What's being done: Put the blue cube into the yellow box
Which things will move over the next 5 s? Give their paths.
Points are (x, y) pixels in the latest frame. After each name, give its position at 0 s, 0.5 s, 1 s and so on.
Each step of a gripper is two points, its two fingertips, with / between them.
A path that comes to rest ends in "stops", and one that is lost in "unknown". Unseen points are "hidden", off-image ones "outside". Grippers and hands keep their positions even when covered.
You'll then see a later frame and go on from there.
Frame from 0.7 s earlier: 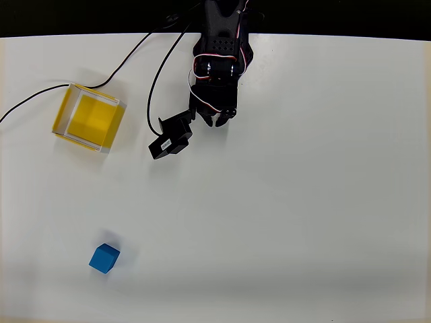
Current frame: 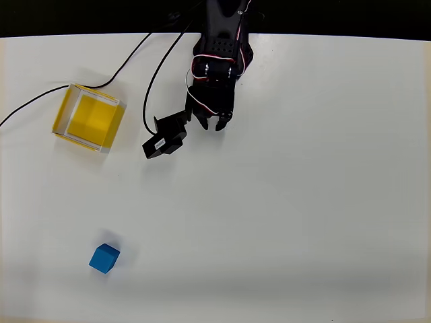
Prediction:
blue cube: (104, 258) (104, 258) (104, 258) (104, 258) (104, 258) (104, 258) (104, 258) (101, 258) (96, 253) (95, 236) (95, 218)
gripper: (206, 129)/(212, 130) (153, 172)/(174, 184) (110, 195)/(143, 223) (86, 216)/(118, 246) (77, 236)/(110, 264) (84, 251)/(118, 277) (85, 255)/(115, 278) (85, 256)/(104, 271) (87, 255)/(100, 265) (89, 253)/(103, 262) (96, 226)/(110, 237)

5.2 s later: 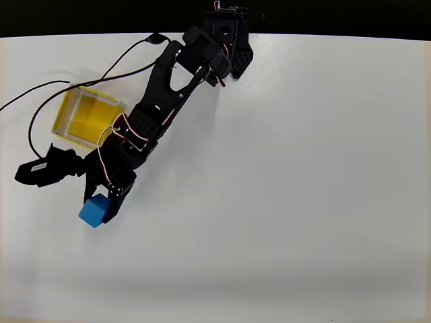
blue cube: (95, 211) (86, 170) (77, 129) (79, 120) (82, 116) (90, 113) (98, 110) stops
gripper: (83, 207)/(97, 220) (55, 141)/(66, 159) (67, 117)/(75, 134) (72, 115)/(80, 132) (75, 110)/(81, 127) (75, 108)/(81, 125) (78, 106)/(85, 127) (71, 122)/(79, 137) (144, 135)/(145, 135) (193, 133)/(193, 133) (206, 127)/(206, 127)

